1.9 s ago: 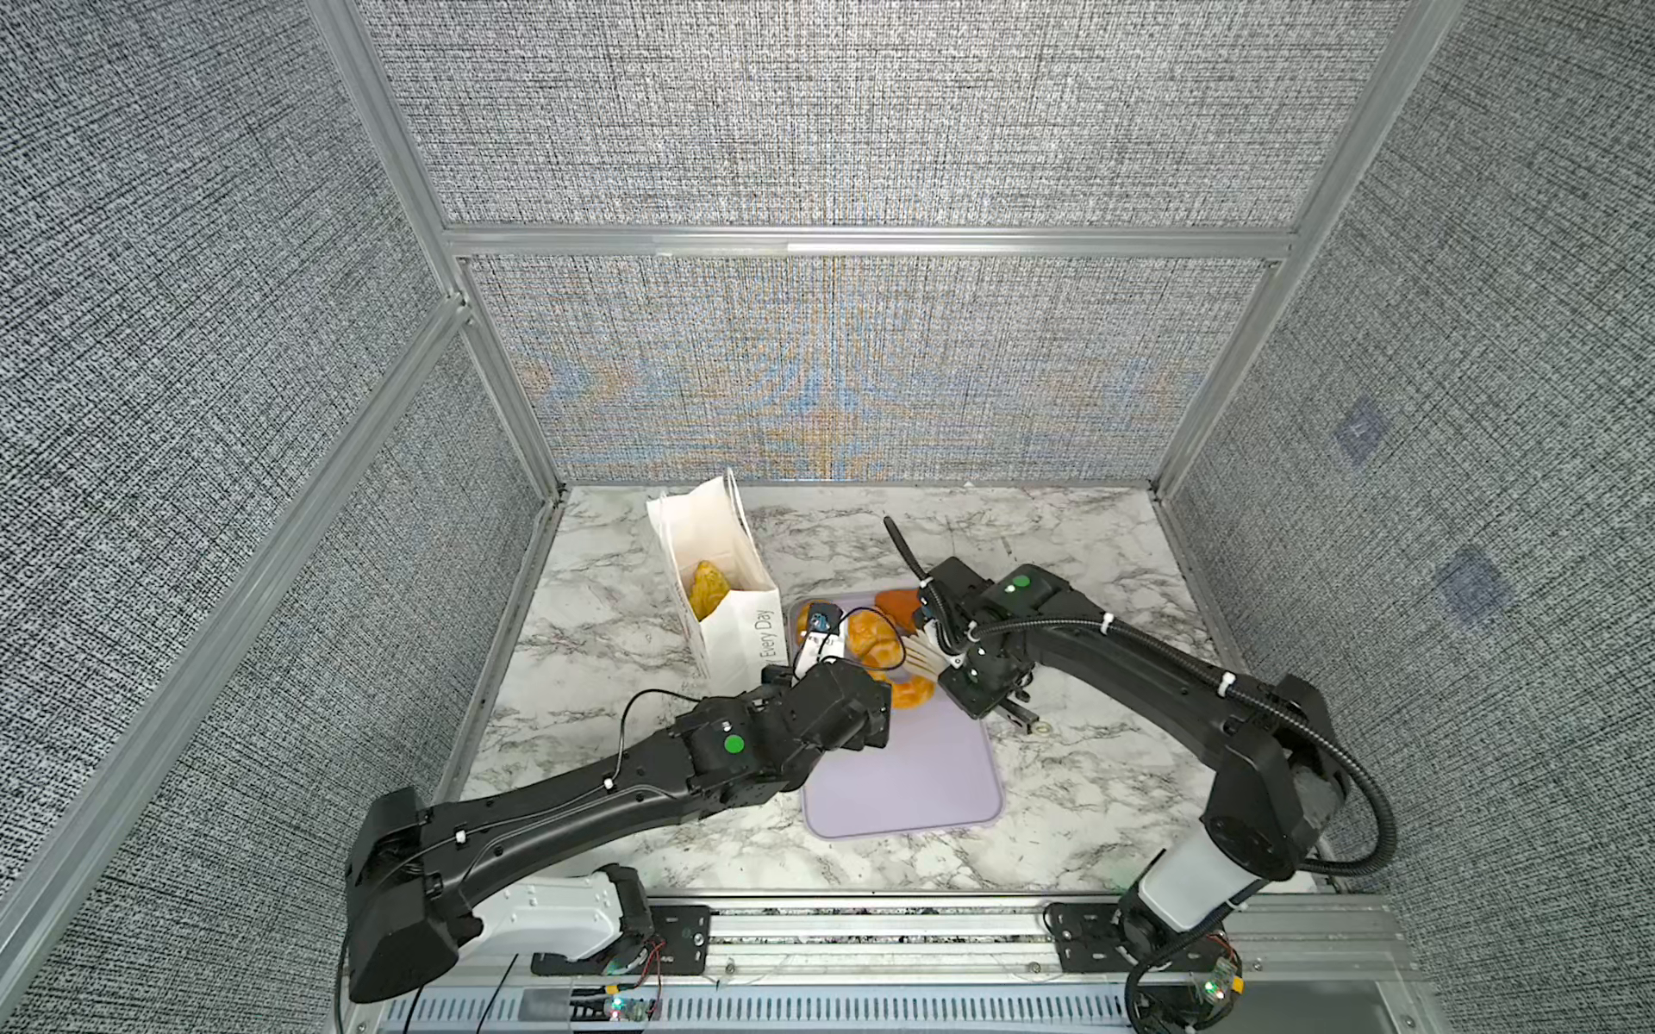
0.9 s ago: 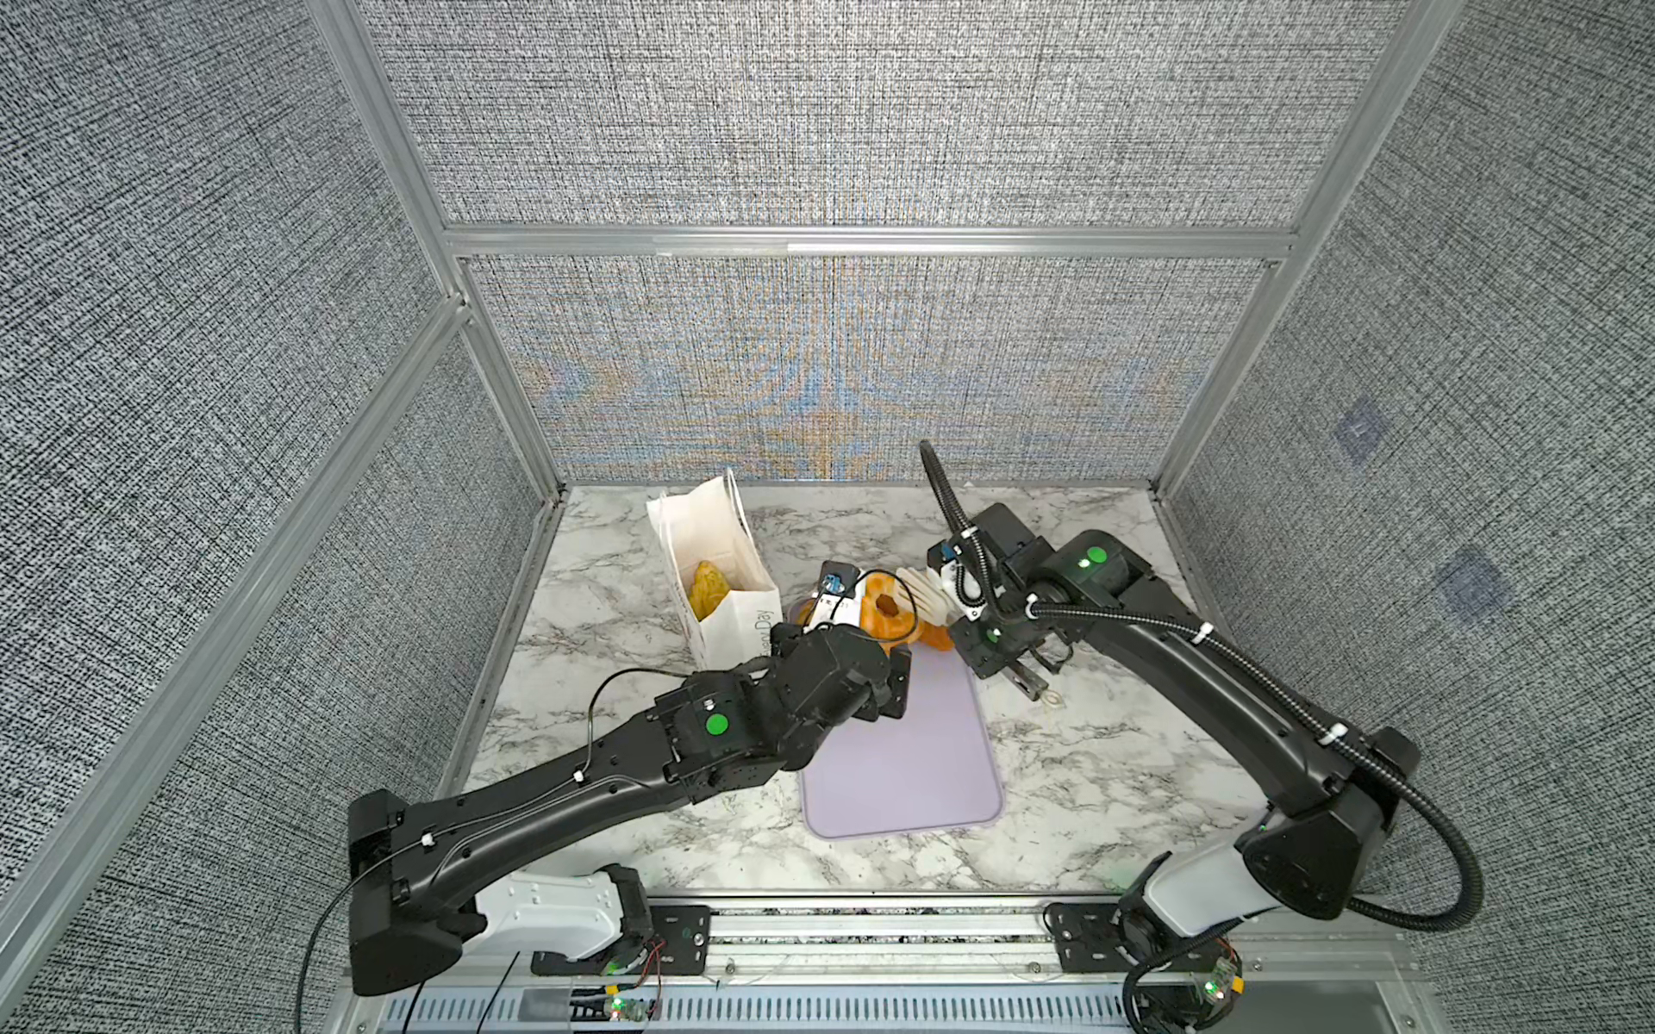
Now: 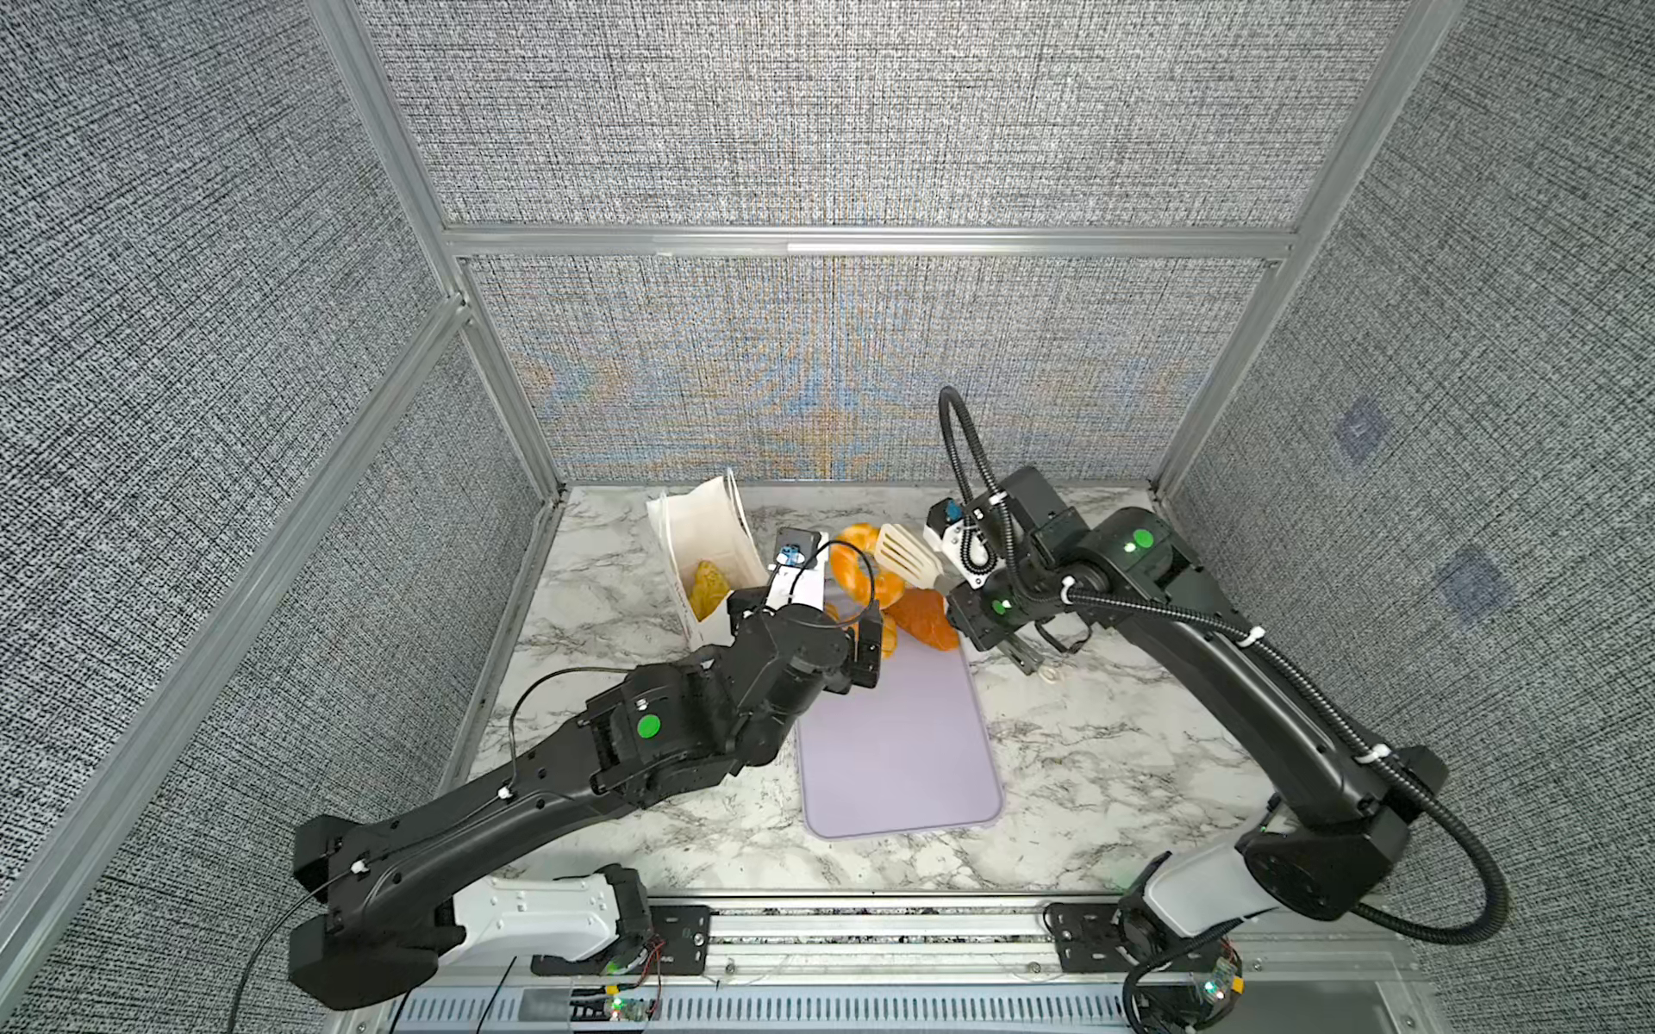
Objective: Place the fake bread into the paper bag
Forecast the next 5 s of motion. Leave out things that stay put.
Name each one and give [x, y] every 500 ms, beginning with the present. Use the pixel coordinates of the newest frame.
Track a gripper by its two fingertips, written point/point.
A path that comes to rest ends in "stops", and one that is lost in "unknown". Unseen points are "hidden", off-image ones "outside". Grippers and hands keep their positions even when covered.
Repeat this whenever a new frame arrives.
ring-shaped bread: [864, 566] [835, 527] [772, 491] [714, 495] [719, 520] [723, 533] [722, 586] [721, 592] [721, 592] hidden [721, 592]
left gripper: [745, 595]/[872, 615] [685, 579]/[822, 579] [608, 574]/[742, 555] [538, 582]/[669, 541] [532, 587]/[657, 552] [549, 583]/[672, 560] [568, 586]/[690, 573] [572, 594]/[701, 575] [628, 579]/[756, 572] [688, 576]/[809, 576] [734, 588]/[848, 597]
right gripper: [879, 535]/[902, 530] [848, 499]/[866, 491] [785, 463]/[800, 450] [727, 467]/[745, 451] [729, 490]/[747, 476] [729, 502]/[749, 488] [720, 513]/[754, 486] [724, 512]/[760, 480] [772, 517]/[812, 485] [869, 527]/[918, 517] [906, 573]/[942, 561]

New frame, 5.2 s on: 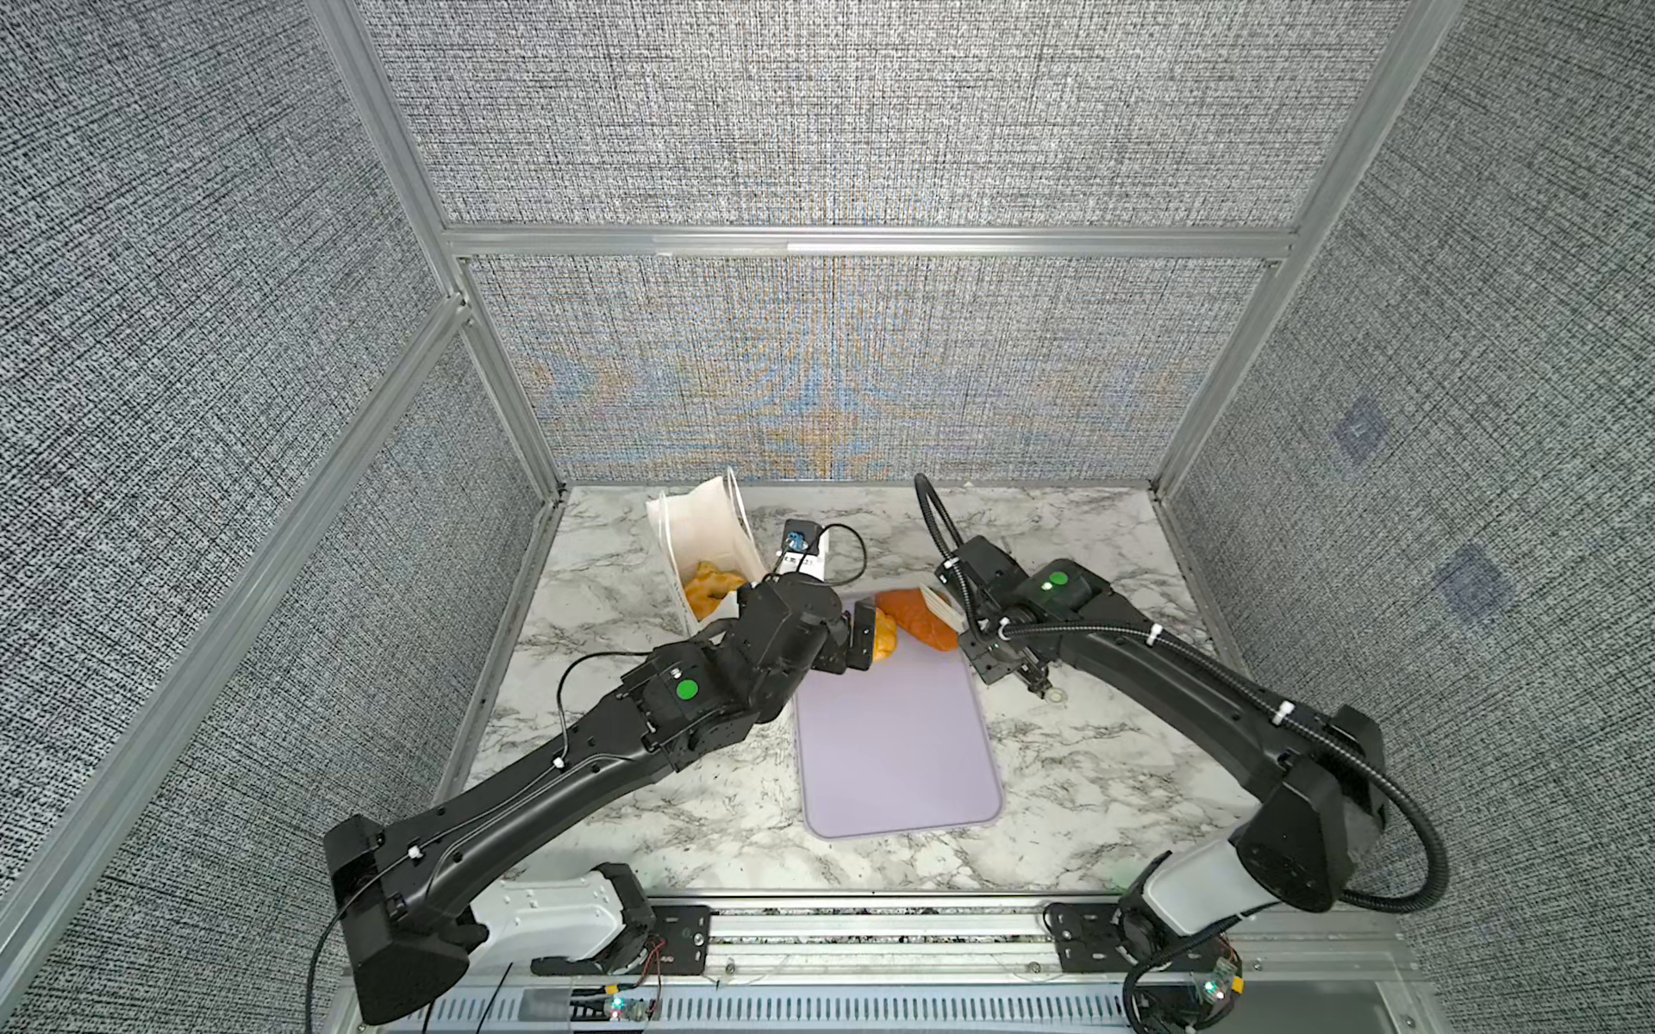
left gripper: [753, 592]/[864, 605] [768, 613]/[876, 626] [768, 623]/[874, 636] [768, 623]/[872, 636] [768, 626]/[871, 639] [764, 629]/[868, 641] [760, 631]/[866, 641] [758, 631]/[864, 644] [755, 631]/[861, 641] [764, 621]/[871, 632] [765, 606]/[875, 616]
right gripper: [921, 592]/[952, 579] [911, 617]/[937, 595] [905, 627]/[927, 598] [905, 632]/[923, 604] [905, 639]/[923, 610] [902, 642]/[920, 612] [902, 644]/[918, 615] [905, 641]/[918, 615] [910, 628]/[923, 613] [913, 610]/[928, 597] [911, 588]/[928, 576]

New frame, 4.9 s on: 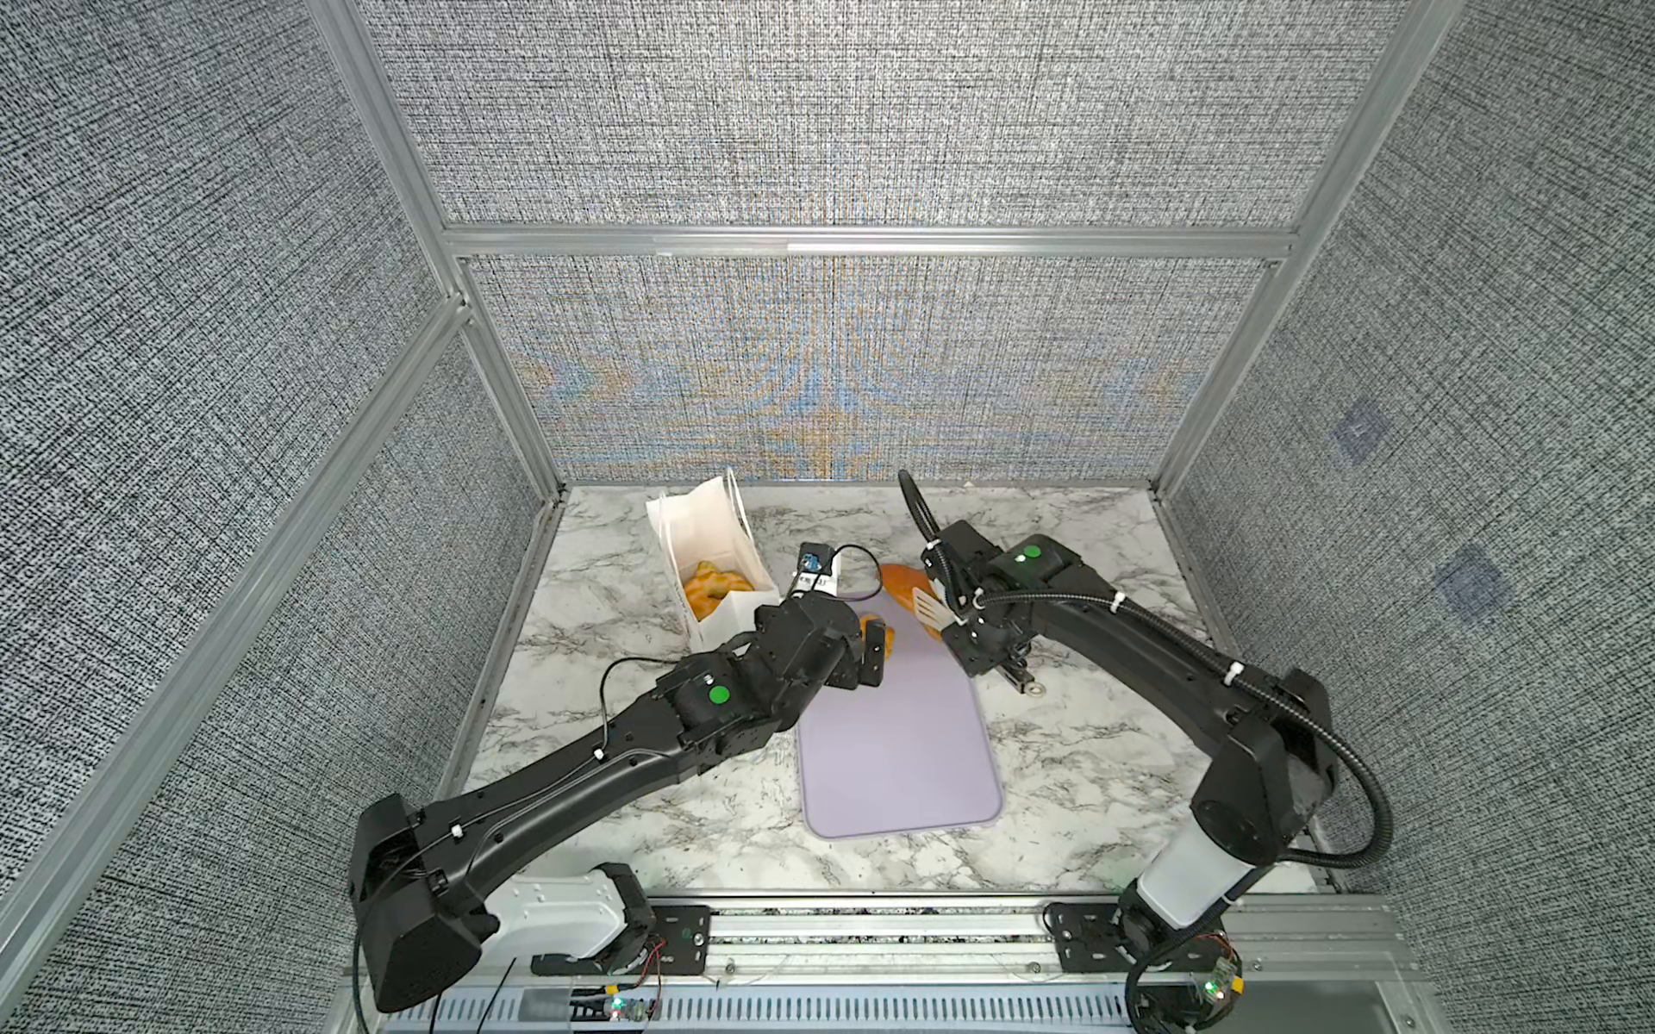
long orange-brown bread: [913, 592] [908, 569] [892, 532] [866, 485] [815, 442] [747, 423] [696, 462] [686, 494] [700, 513] [710, 524] [728, 568]
left gripper: [768, 610]/[877, 620] [758, 595]/[869, 605] [733, 565]/[849, 571] [703, 528]/[833, 533] [657, 508]/[799, 508] [579, 528]/[726, 509] [545, 573]/[676, 545] [538, 589]/[672, 558] [540, 589]/[675, 563] [557, 582]/[689, 566] [566, 580]/[696, 568]
right gripper: [913, 595]/[928, 582] [908, 571]/[926, 561] [892, 534]/[913, 526] [868, 492]/[894, 482] [816, 448]/[841, 435] [752, 435]/[785, 420] [704, 478]/[737, 457] [691, 507]/[722, 489] [703, 526]/[733, 506] [711, 537]/[742, 516] [709, 538]/[751, 515]

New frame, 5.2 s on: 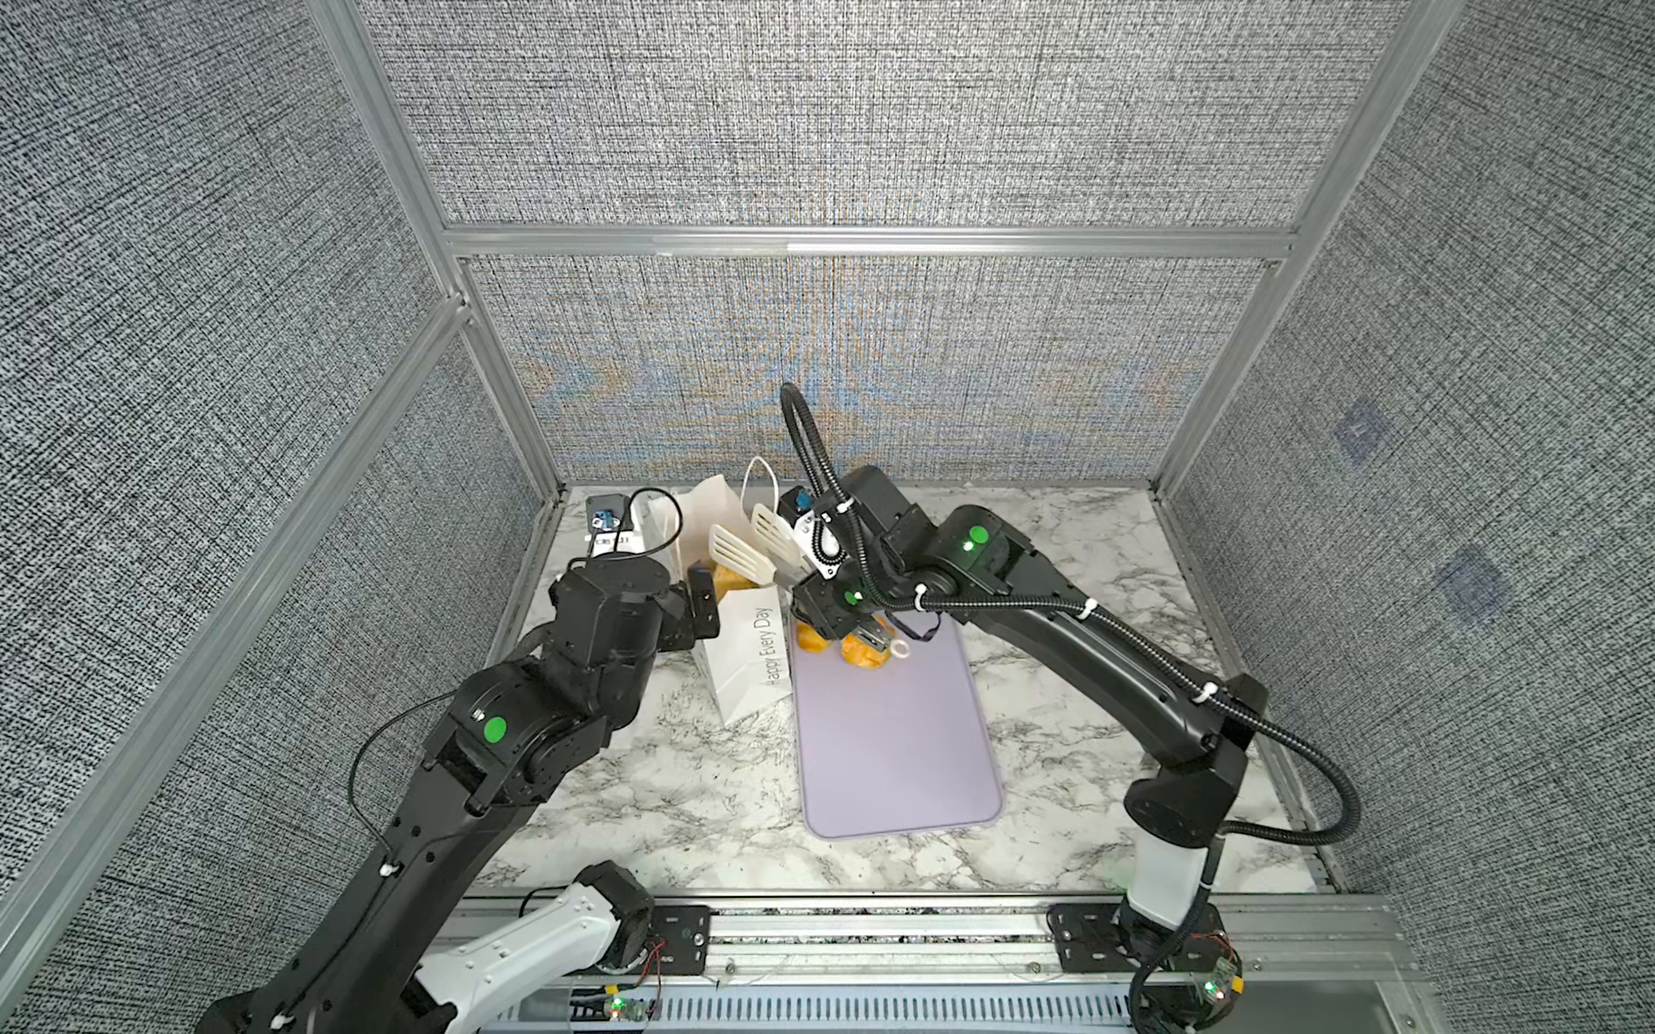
left gripper: [569, 579]/[698, 569] [586, 581]/[717, 569] [608, 582]/[738, 573] [641, 583]/[767, 580] [679, 585]/[800, 588] [715, 591]/[832, 600] [741, 600]/[853, 611] [746, 605]/[856, 618] [746, 609]/[854, 621] [741, 609]/[849, 622] [731, 605]/[843, 616]
right gripper: [709, 538]/[755, 514] [747, 519]/[796, 494] [803, 518]/[852, 495] [851, 554]/[897, 534] [872, 607]/[913, 582] [865, 646]/[905, 608] [853, 658]/[893, 614] [851, 655]/[886, 614] [853, 647]/[881, 615] [857, 642]/[883, 619] [858, 634]/[891, 612]

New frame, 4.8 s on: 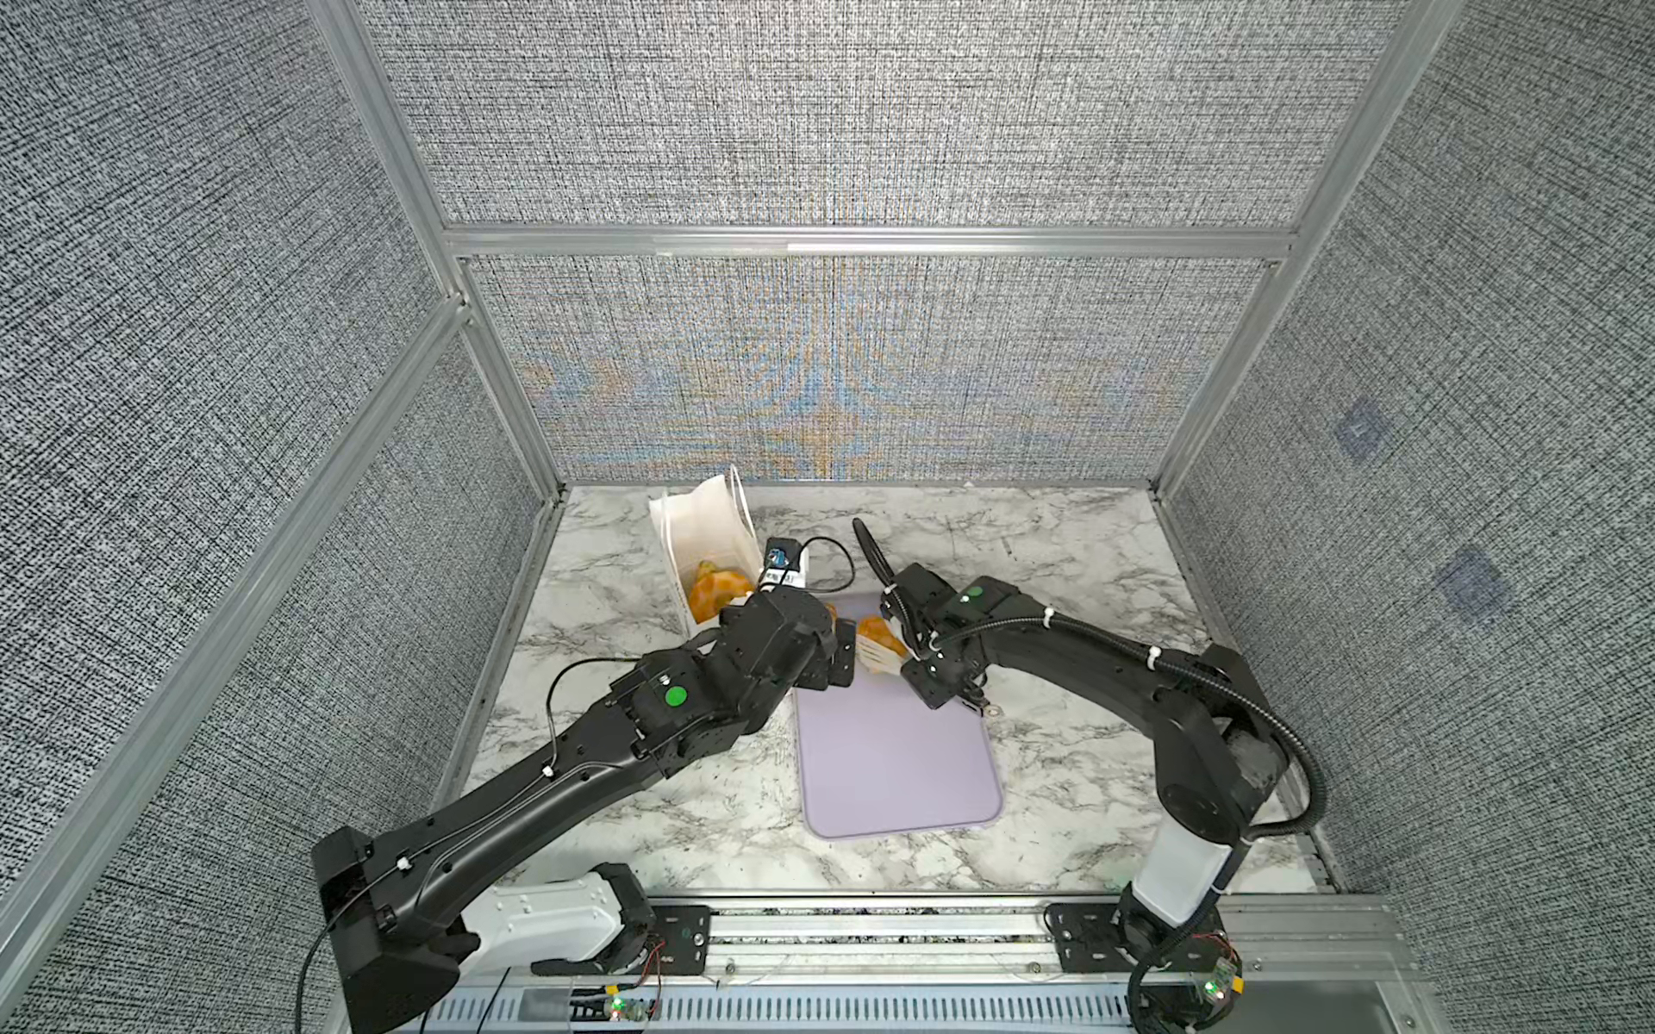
round knotted bun: [879, 638] [881, 614] [877, 577] [860, 526] [822, 476] [757, 475] [714, 521] [718, 555] [721, 589] stops
left gripper: [734, 607]/[846, 620] [725, 600]/[840, 609] [708, 588]/[829, 592] [663, 573]/[791, 570] [604, 578]/[739, 560] [556, 610]/[690, 584] [548, 631]/[678, 602] [548, 629]/[678, 601] [548, 628]/[678, 600] [535, 638]/[672, 607] [553, 636]/[690, 607]
right gripper: [859, 644]/[890, 620] [857, 620]/[893, 600] [851, 582]/[893, 564] [834, 529]/[880, 510] [797, 484]/[849, 460] [736, 486]/[787, 457] [691, 532]/[738, 497] [693, 544]/[743, 511] [696, 556]/[747, 525] [714, 533]/[778, 483] [802, 551]/[866, 509]

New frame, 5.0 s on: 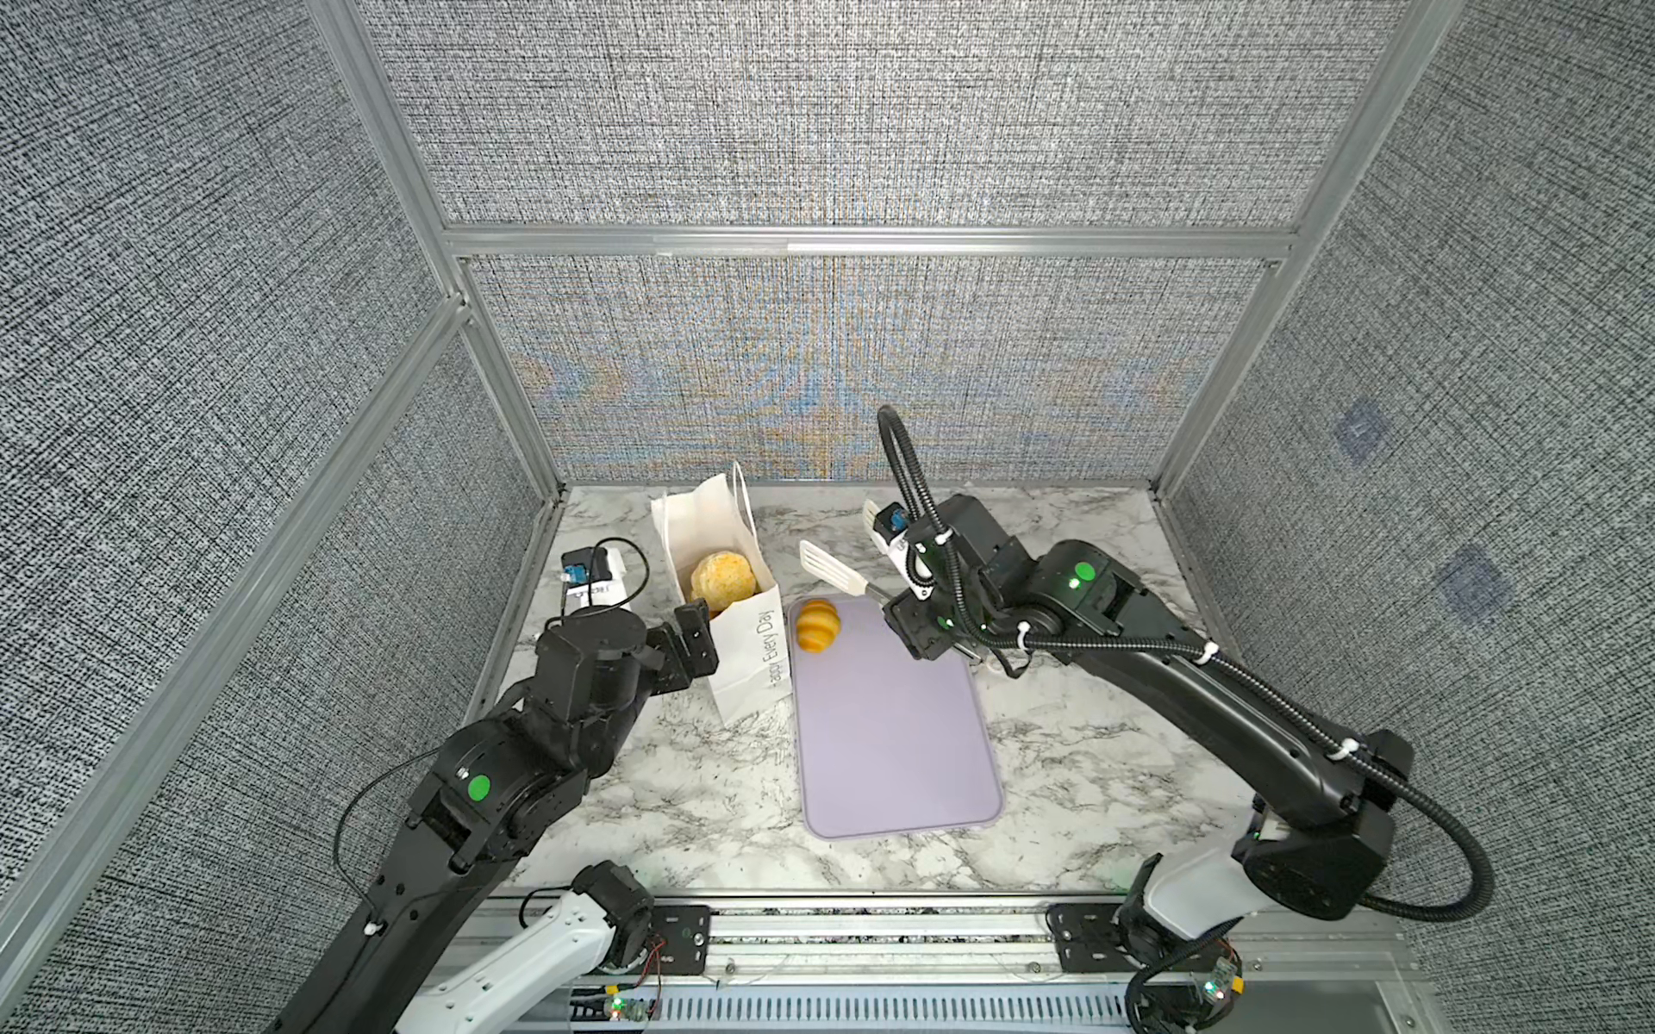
left gripper: [553, 636]/[690, 607] [613, 645]/[733, 631] [653, 658]/[765, 653] [672, 672]/[783, 666] [684, 670]/[792, 665] [687, 670]/[797, 667] [684, 673]/[795, 670] [679, 677]/[788, 674] [674, 673]/[786, 671] [671, 666]/[783, 663] [667, 662]/[783, 657]
right gripper: [802, 551]/[866, 509] [809, 588]/[864, 552] [804, 609]/[852, 576] [795, 620]/[838, 589] [804, 631]/[845, 597] [820, 632]/[859, 597] [800, 627]/[838, 597] [793, 622]/[828, 598] [806, 618]/[834, 605] [825, 613]/[852, 603] [827, 595]/[856, 584]

